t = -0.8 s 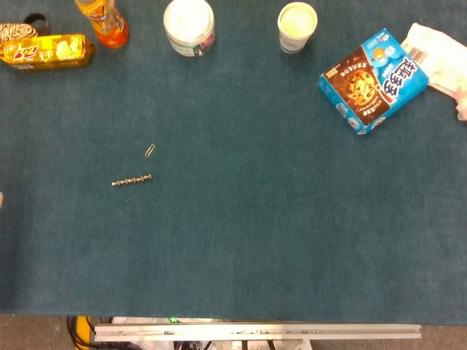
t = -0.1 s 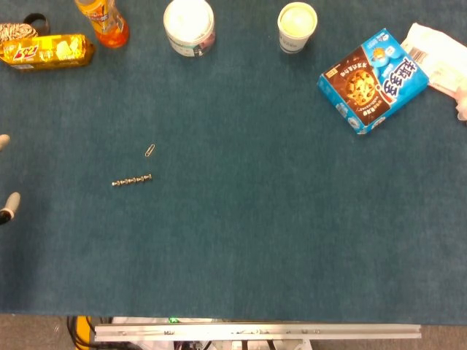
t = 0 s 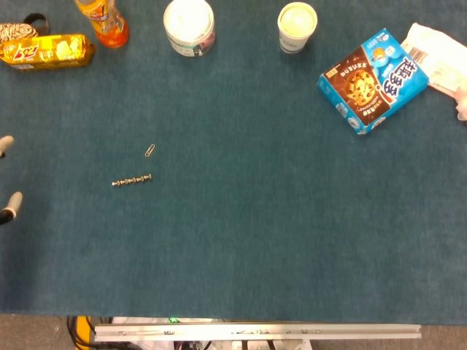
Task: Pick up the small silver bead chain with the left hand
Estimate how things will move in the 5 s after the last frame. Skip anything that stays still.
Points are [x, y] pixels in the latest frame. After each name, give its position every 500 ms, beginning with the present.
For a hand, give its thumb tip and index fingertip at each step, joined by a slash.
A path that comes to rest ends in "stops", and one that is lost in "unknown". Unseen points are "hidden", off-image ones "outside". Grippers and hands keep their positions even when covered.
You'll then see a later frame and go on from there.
left robot hand: [19, 195]/[11, 139] [54, 191]/[50, 153] [88, 188]/[87, 165] [110, 189]/[108, 169] [116, 186]/[114, 169] [119, 182]/[116, 166] [123, 182]/[120, 166] [125, 179]/[124, 165] [123, 178]/[123, 167] stops

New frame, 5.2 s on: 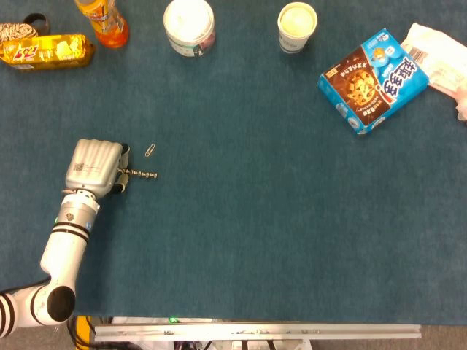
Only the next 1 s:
small silver bead chain: [137, 173] [136, 163] [141, 149]
left robot hand: [125, 175]/[124, 168] [123, 164]/[123, 156] [129, 150]/[128, 143]

